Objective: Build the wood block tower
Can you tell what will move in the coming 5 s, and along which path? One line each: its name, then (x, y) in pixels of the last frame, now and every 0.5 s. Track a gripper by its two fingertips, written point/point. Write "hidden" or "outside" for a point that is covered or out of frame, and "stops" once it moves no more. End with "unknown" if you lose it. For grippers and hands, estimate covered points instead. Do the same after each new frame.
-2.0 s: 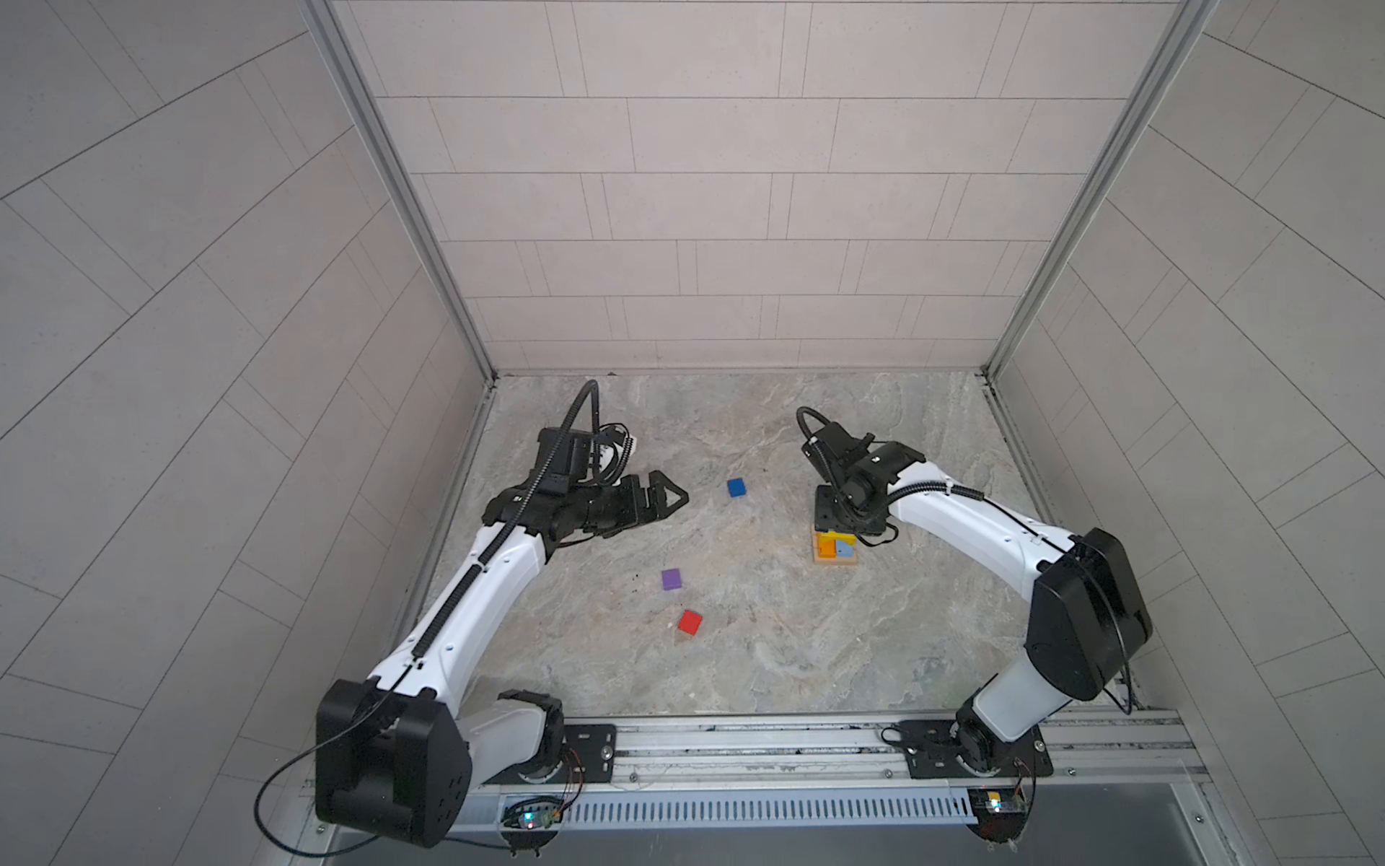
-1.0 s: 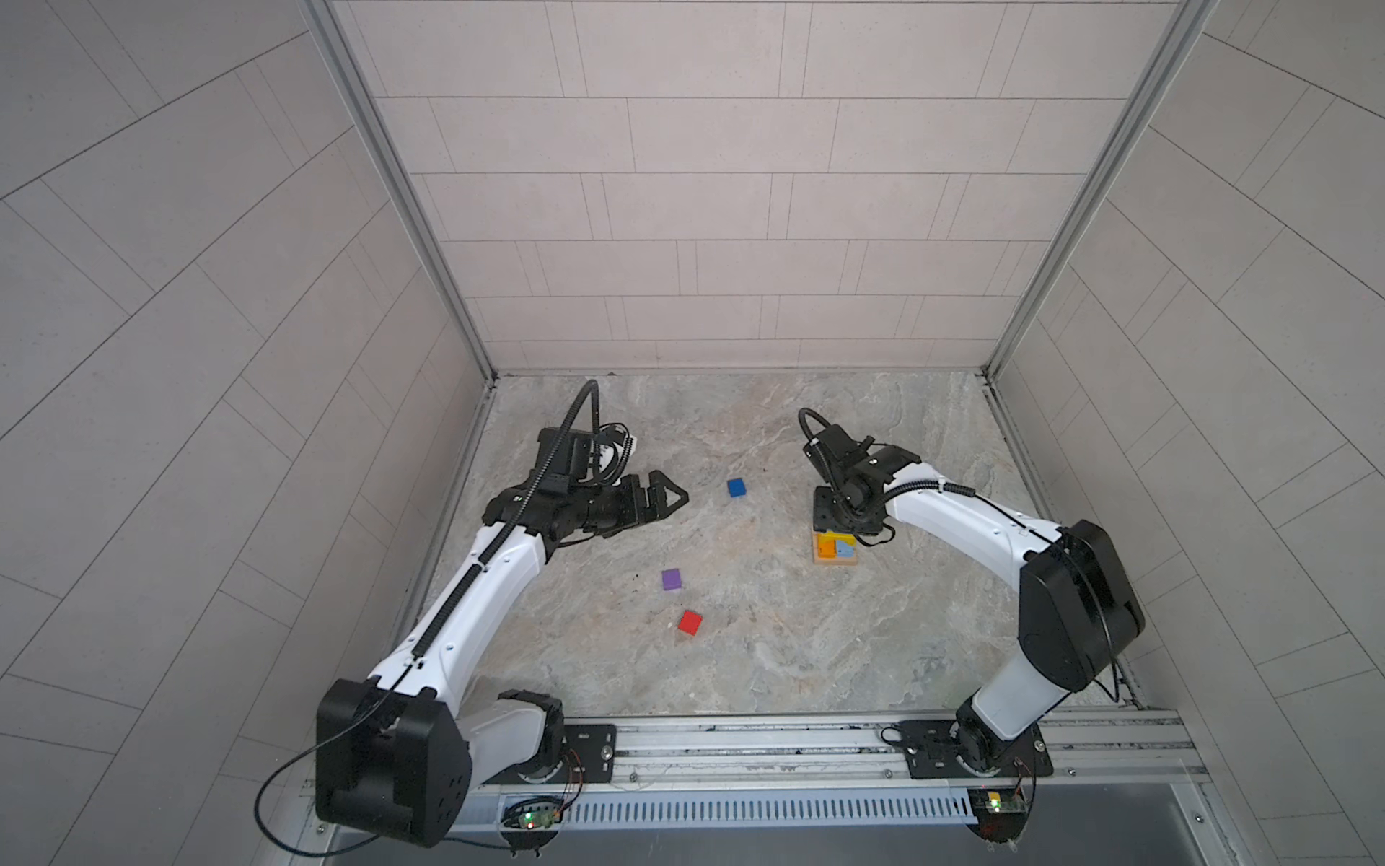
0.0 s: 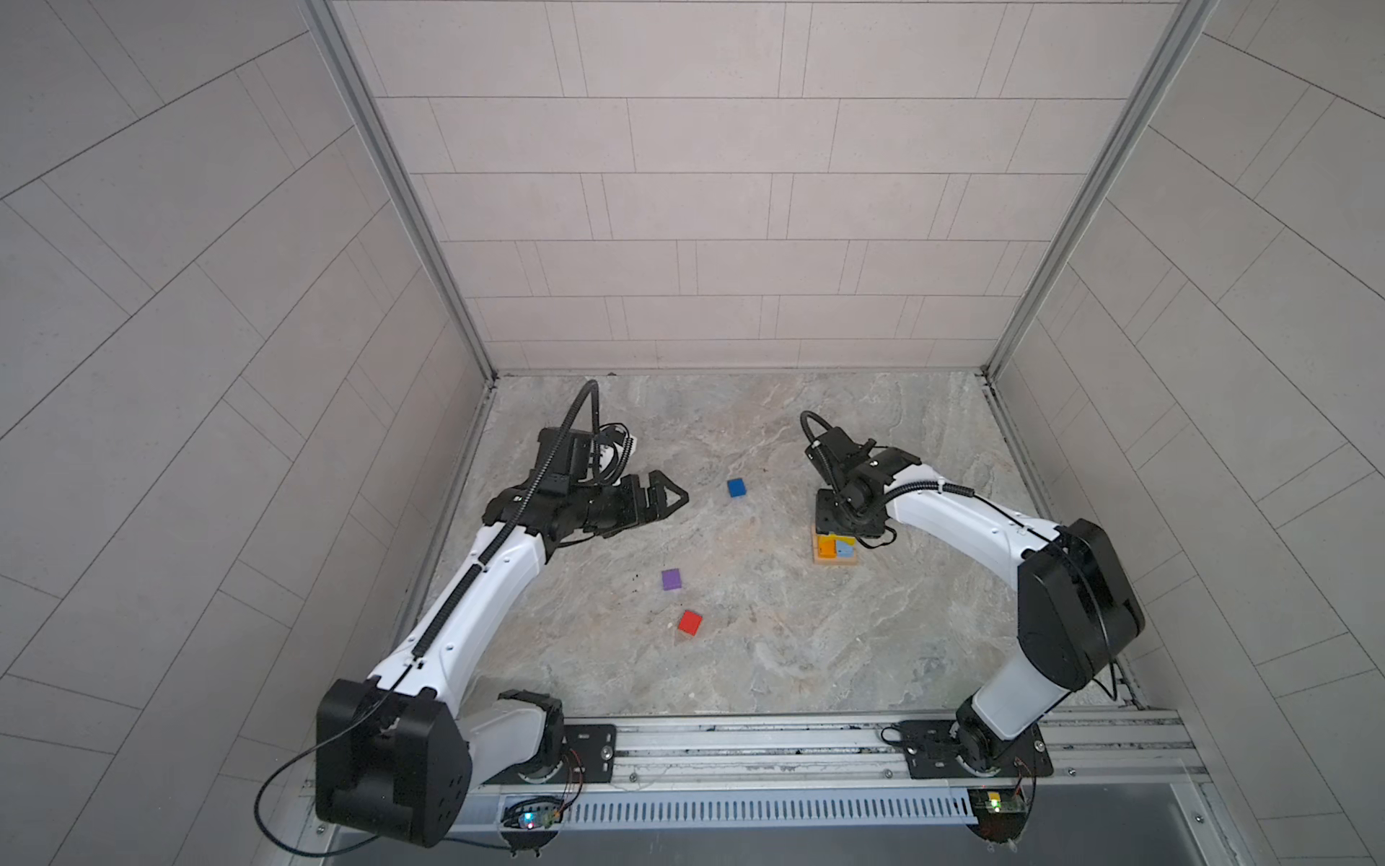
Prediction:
left gripper: (688, 498)/(656, 472) (688, 498)/(656, 472) (688, 498)/(656, 472) (688, 498)/(656, 472) (688, 498)/(656, 472) (688, 498)/(656, 472) (688, 498)/(656, 472) (677, 493)/(646, 467) (665, 488)/(634, 463) stops
right gripper: (820, 528)/(857, 530) (820, 528)/(857, 530) (820, 528)/(857, 530) (820, 528)/(857, 530) (820, 528)/(857, 530) (811, 528)/(866, 530) (818, 524)/(870, 526) (765, 577)/(805, 593) (712, 608)/(745, 631) (673, 624)/(706, 645) (675, 620)/(706, 642)

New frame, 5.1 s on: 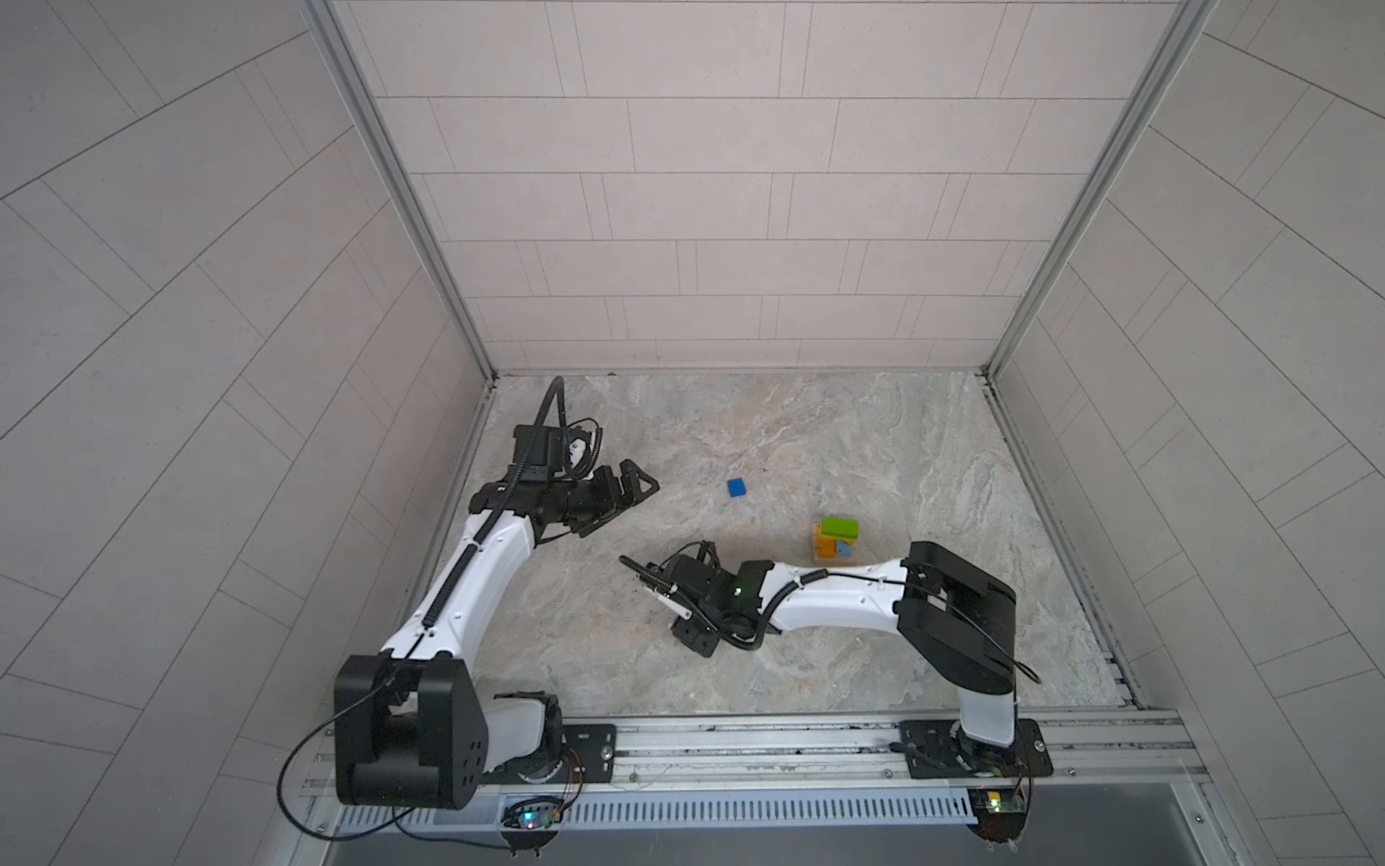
right gripper: (675, 619)/(706, 641) (691, 616)/(708, 629) (735, 601)/(754, 608) (799, 563)/(821, 559) (827, 538)/(848, 538) (827, 532)/(848, 532) stops

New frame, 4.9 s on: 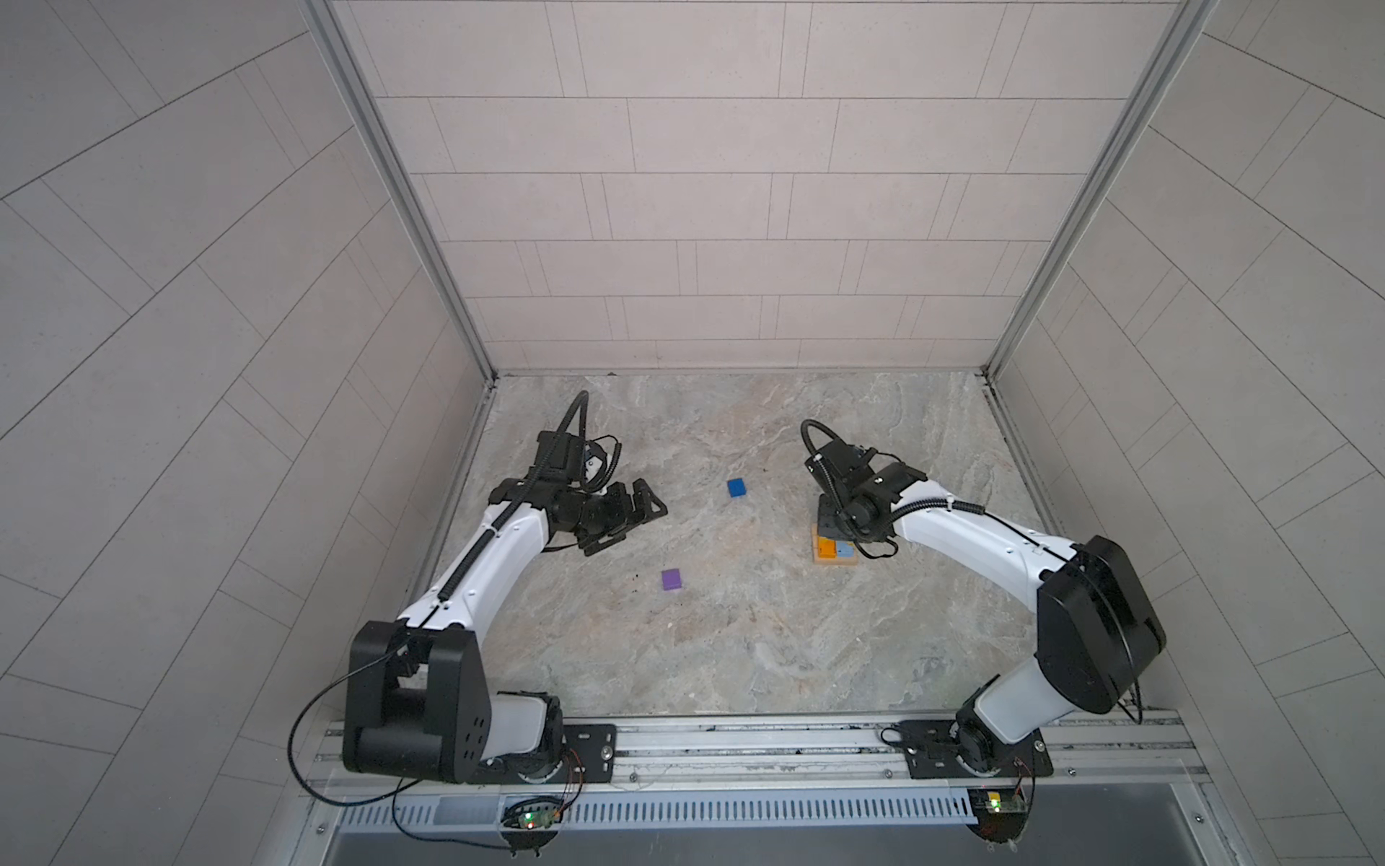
left gripper: (667, 511)/(638, 478) (667, 511)/(638, 478) (667, 511)/(638, 478) (667, 511)/(638, 478) (667, 514)/(642, 482) (669, 541)/(656, 507) (673, 572)/(669, 538) (677, 585)/(673, 555) (676, 584)/(674, 567) (714, 580)/(719, 563) (749, 593)/(753, 575)
right gripper: (829, 524)/(851, 526) (829, 524)/(851, 526) (829, 524)/(851, 526) (829, 524)/(851, 526) (822, 526)/(856, 528) (838, 535)/(872, 539) (846, 555)/(881, 559) (851, 559)/(885, 563) (851, 561)/(886, 565) (857, 565)/(892, 569) (865, 581)/(900, 585)

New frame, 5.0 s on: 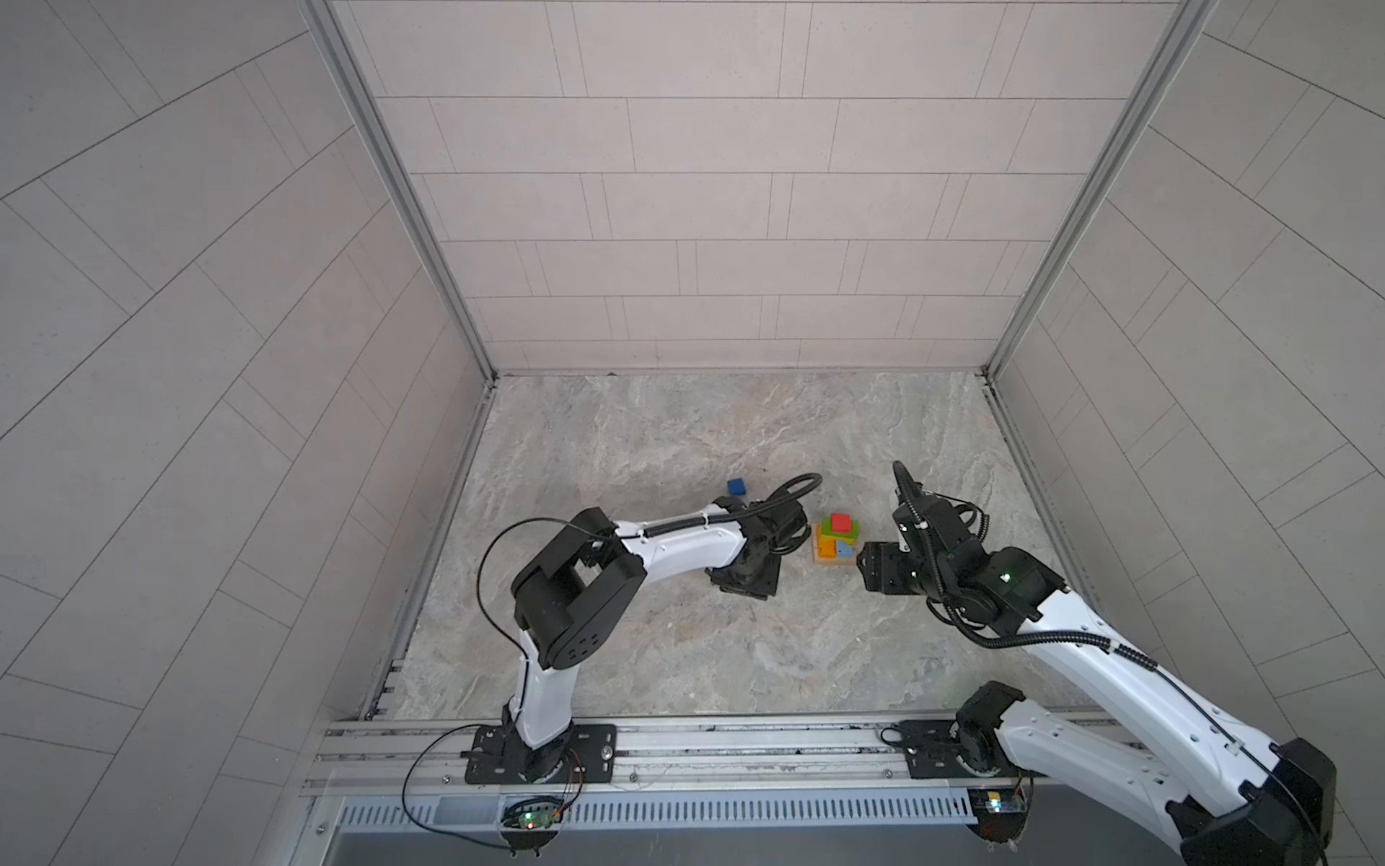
left gripper: (749, 593)/(753, 576) (749, 593)/(755, 564) (735, 549)/(741, 512) (677, 535)/(679, 497) (668, 533)/(667, 492) stops
right gripper: (866, 580)/(900, 585) (855, 592)/(892, 597) (818, 599)/(855, 604) (765, 596)/(802, 596) (737, 600)/(773, 600) (725, 597)/(761, 597) (725, 593)/(760, 593) (728, 593)/(759, 593) (735, 589)/(757, 589) (746, 577)/(768, 577) (776, 554)/(797, 554)

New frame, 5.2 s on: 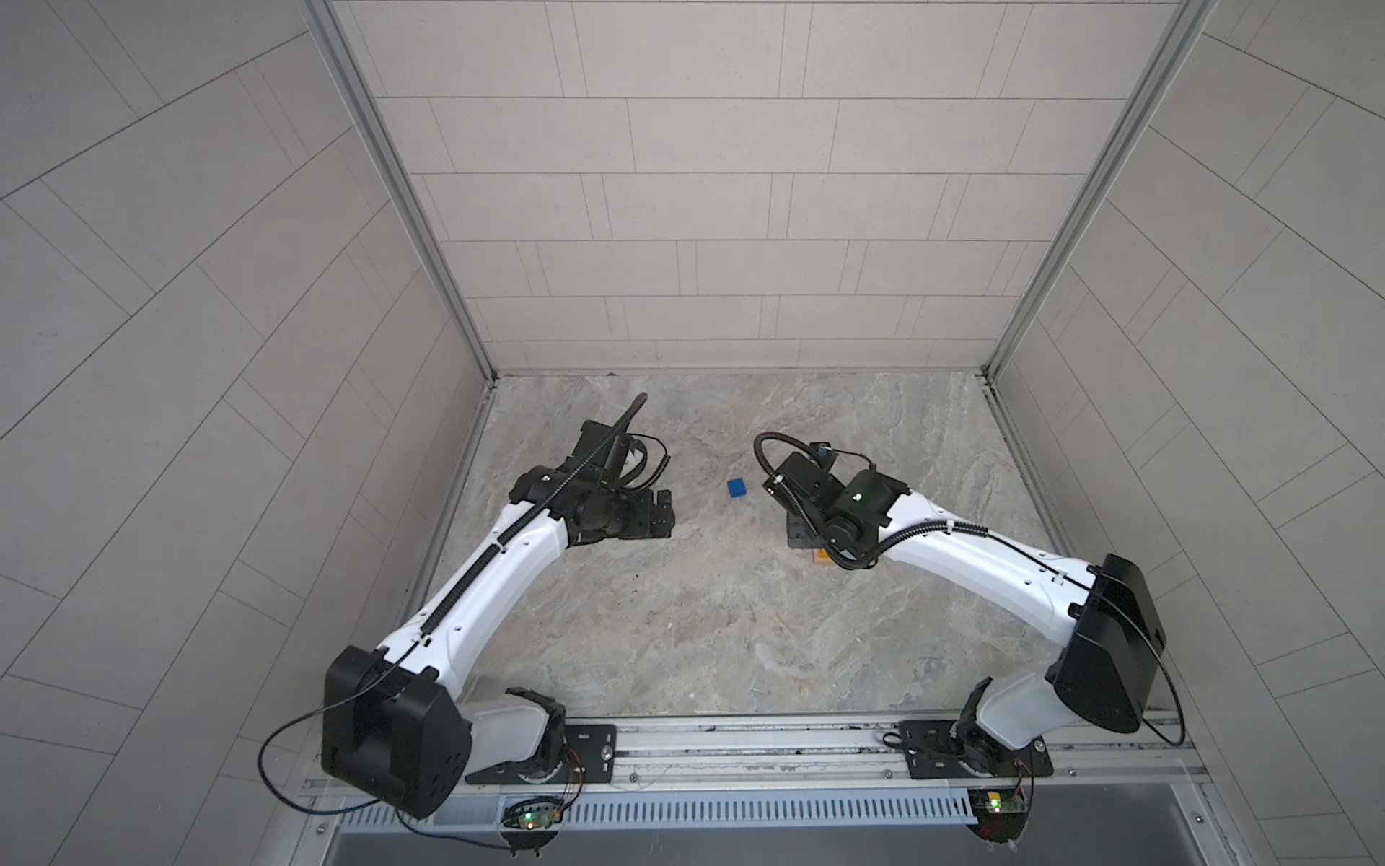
right gripper: (794, 541)/(816, 541) (827, 526)/(848, 528) (831, 524)/(852, 526) (830, 522)/(851, 524) (831, 522)/(853, 524) (831, 522)/(853, 524) (831, 522)/(853, 524) (831, 522)/(853, 524) (828, 522)/(856, 524) (825, 520)/(860, 524) (799, 511)/(835, 512)

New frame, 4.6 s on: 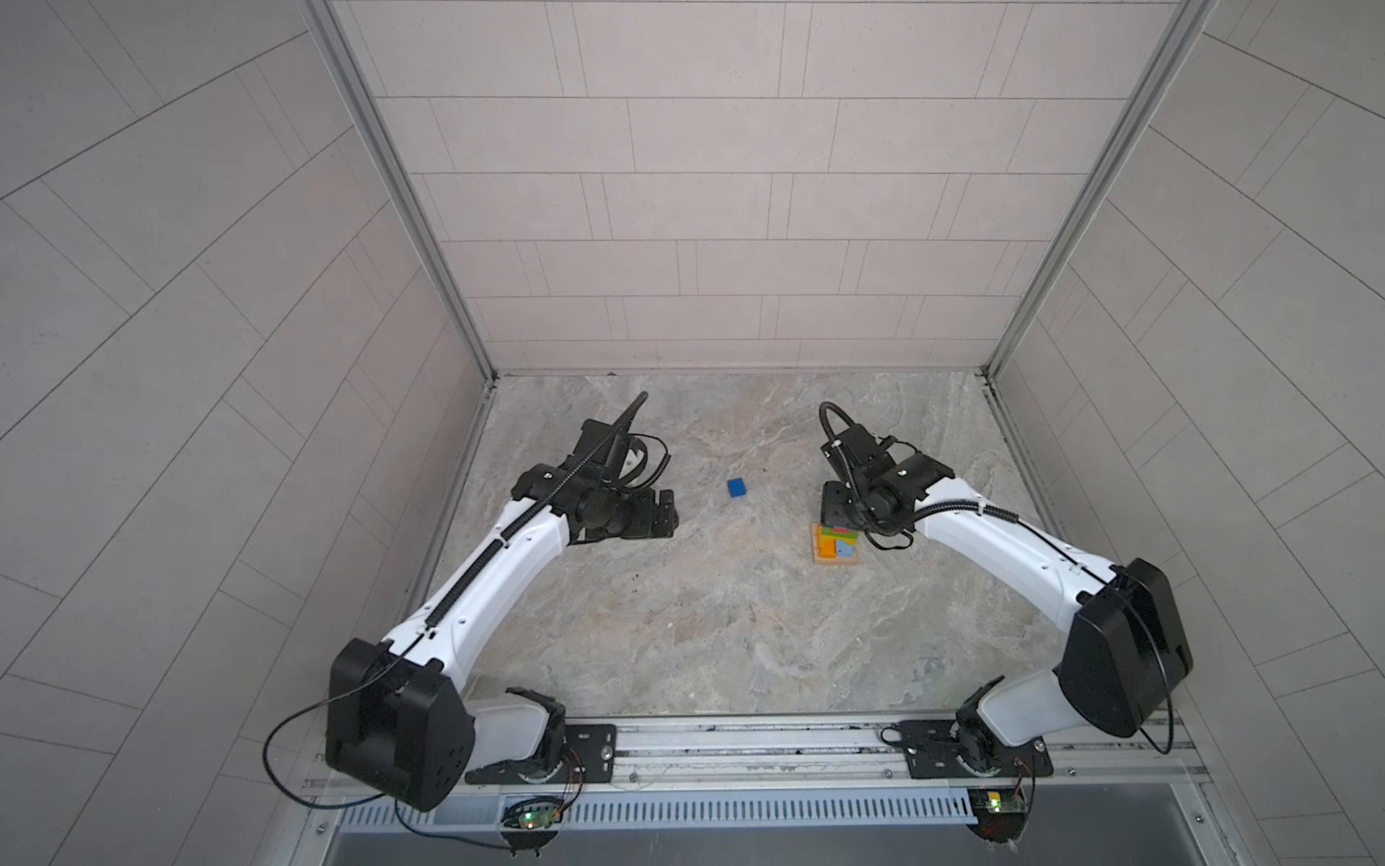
right gripper: (824, 520)/(861, 524) (790, 507)/(826, 508) (755, 495)/(790, 491) (725, 485)/(760, 478) (717, 489)/(752, 480) (723, 493)/(750, 484) (725, 491)/(747, 485) (732, 479)/(754, 473) (769, 476)/(790, 473) (807, 501)/(828, 501) (824, 512)/(846, 512)

